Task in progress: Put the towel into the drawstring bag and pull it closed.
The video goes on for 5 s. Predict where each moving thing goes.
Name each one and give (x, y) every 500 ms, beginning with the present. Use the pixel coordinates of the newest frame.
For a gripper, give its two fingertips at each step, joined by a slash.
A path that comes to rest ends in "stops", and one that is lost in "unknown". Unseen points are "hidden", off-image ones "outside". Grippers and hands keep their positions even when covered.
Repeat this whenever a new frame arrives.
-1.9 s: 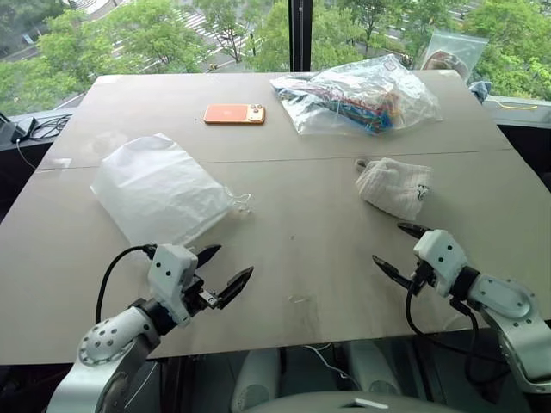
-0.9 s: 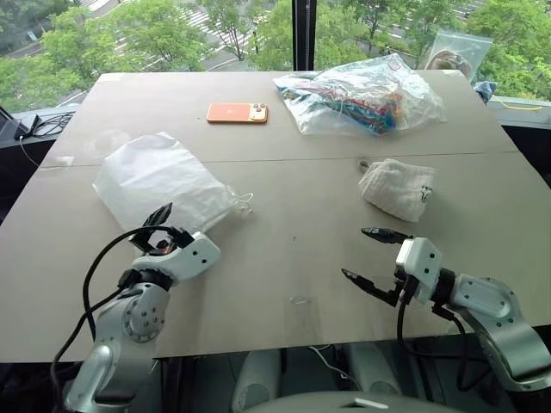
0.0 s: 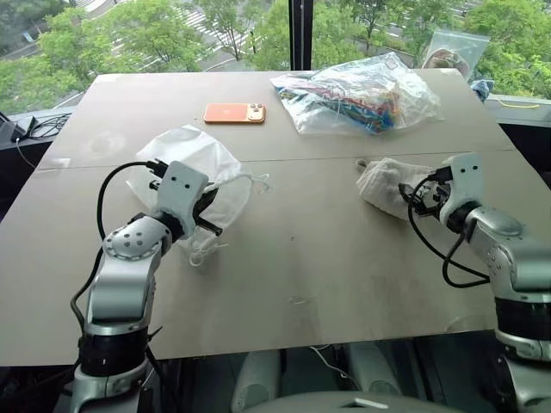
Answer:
white drawstring bag: (195, 182) (196, 184) (214, 188) (246, 180) (260, 179) (254, 170) (241, 175) (241, 182) (235, 182) (250, 168) (249, 159)
beige towel: (395, 187) (384, 187) (350, 195) (309, 209) (292, 218) (284, 224) (276, 223) (274, 226) (276, 218) (261, 220) (264, 220)
left gripper: (218, 188)/(215, 192) (224, 181)/(221, 185) (243, 183)/(240, 188) (274, 173)/(272, 177) (268, 176)/(266, 179) (279, 188)/(276, 191) (270, 191)/(269, 194) (258, 198)/(256, 201) (247, 200)/(245, 204) (257, 183)/(255, 187) (270, 178)/(268, 182)
right gripper: (415, 182)/(399, 185) (393, 191)/(387, 194) (358, 199)/(357, 202) (316, 212)/(316, 215) (297, 218)/(298, 222) (300, 214)/(299, 219) (298, 213)/(296, 218) (295, 220)/(294, 224) (292, 218)/(293, 221) (274, 222)/(275, 225) (277, 218)/(277, 221)

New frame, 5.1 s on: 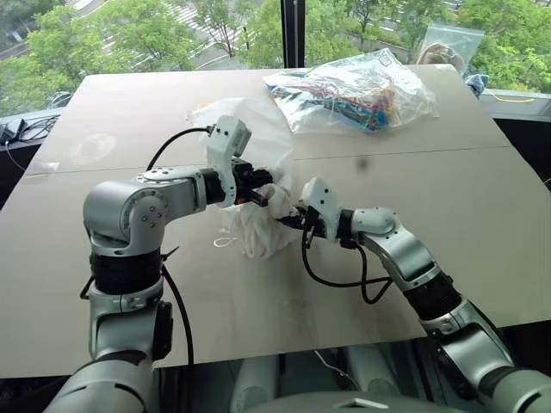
white drawstring bag: (249, 157) (246, 152) (238, 136) (235, 123) (242, 110) (232, 90) (231, 114) (250, 131) (255, 168) (256, 177) (256, 178)
beige towel: (264, 220) (265, 223) (289, 196) (281, 193) (276, 184) (277, 172) (277, 175) (274, 177) (271, 194) (268, 204) (269, 204)
left gripper: (273, 177)/(271, 181) (279, 184)/(276, 188) (275, 200)/(272, 203) (293, 179)/(291, 182) (291, 176)/(289, 179) (288, 145)/(286, 150) (313, 164)/(311, 169) (305, 203)/(302, 207) (290, 205)/(287, 209) (271, 194)/(268, 198) (268, 193)/(265, 197)
right gripper: (277, 217)/(277, 220) (282, 218)/(281, 221) (306, 193)/(305, 196) (285, 189)/(284, 193) (276, 185)/(275, 189) (281, 163)/(280, 168) (287, 186)/(286, 189) (294, 187)/(292, 191) (300, 197)/(292, 212) (321, 181)/(300, 206) (329, 163)/(309, 181)

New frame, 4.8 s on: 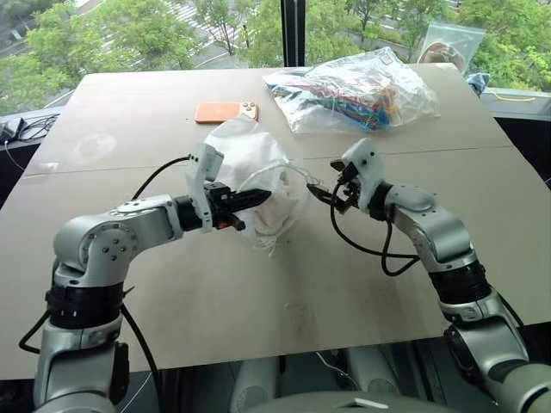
white drawstring bag: (257, 176) (255, 179) (254, 182) (261, 182) (264, 181) (274, 154) (284, 98) (265, 103) (232, 127) (253, 147) (265, 160)
beige towel: (269, 203) (267, 206) (265, 209) (280, 204) (283, 203) (286, 172) (286, 126) (274, 137) (241, 131) (262, 157) (273, 169)
left gripper: (271, 193)/(269, 196) (262, 195)/(260, 198) (253, 196)/(251, 200) (240, 229)/(246, 234) (263, 239)/(266, 243) (255, 198)/(256, 202) (178, 77)/(179, 82) (128, 87)/(131, 91) (127, 96)/(131, 100) (199, 144)/(202, 148) (231, 218)/(234, 221)
right gripper: (330, 163)/(307, 184) (327, 163)/(313, 177) (325, 163)/(319, 170) (327, 161)/(326, 164) (332, 157)/(331, 161) (346, 113)/(344, 116) (397, 12)/(393, 15) outside outside outside (336, 105)/(312, 134)

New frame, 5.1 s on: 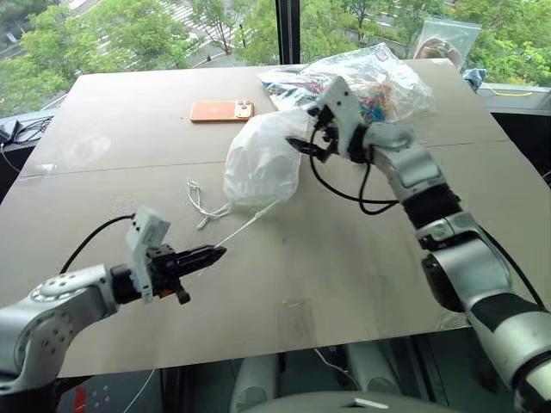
white drawstring bag: (265, 159) (268, 163) (263, 164) (267, 168) (267, 201) (262, 224) (258, 246) (251, 258) (252, 261) stops
beige towel: (271, 168) (276, 169) (276, 165) (276, 177) (275, 211) (269, 234) (263, 258) (257, 266) (256, 269) stops
left gripper: (223, 247)/(226, 250) (190, 223)/(193, 226) (210, 239)/(212, 241) (226, 207)/(228, 210) (194, 202)/(197, 206) (200, 205)/(203, 209) (207, 208)/(209, 211) (225, 202)/(227, 205) (213, 194)/(216, 197) (208, 193)/(209, 197) (201, 193)/(203, 197)
right gripper: (307, 110)/(286, 139) (279, 176)/(269, 207) (272, 140)/(261, 176) (303, 169)/(293, 189) (289, 204)/(286, 224) (294, 216)/(294, 237) (299, 227)/(303, 250) (317, 149)/(306, 166) (283, 164)/(269, 184) (262, 185)/(256, 197) (291, 165)/(286, 170)

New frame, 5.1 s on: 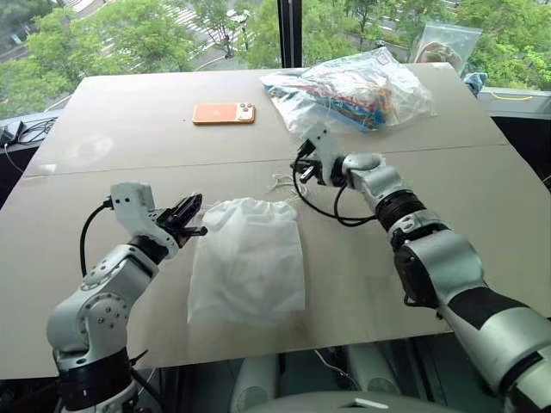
white drawstring bag: (248, 262) (247, 262) (245, 262) (244, 262) (244, 263) (247, 262) (253, 262) (250, 263) (247, 264) (247, 263) (259, 212)
beige towel: (253, 270) (253, 270) (251, 270) (249, 270) (250, 271) (252, 270) (257, 270) (255, 271) (254, 271) (254, 271) (263, 232)
left gripper: (200, 193)/(202, 197) (206, 189)/(208, 194) (206, 196)/(208, 200) (205, 199)/(207, 203) (201, 196)/(203, 200) (209, 196)/(211, 200) (214, 198)/(217, 202) (214, 200)/(216, 204) (212, 197)/(215, 201) (209, 191)/(212, 195) (154, 138)/(158, 143)
right gripper: (295, 162)/(291, 166) (313, 172)/(299, 185) (283, 182)/(275, 192) (274, 182)/(269, 187) (272, 166)/(270, 169) (298, 221)/(296, 225) (298, 225)/(289, 237) (288, 218)/(282, 226) (285, 198)/(283, 201) (300, 151)/(299, 153) outside

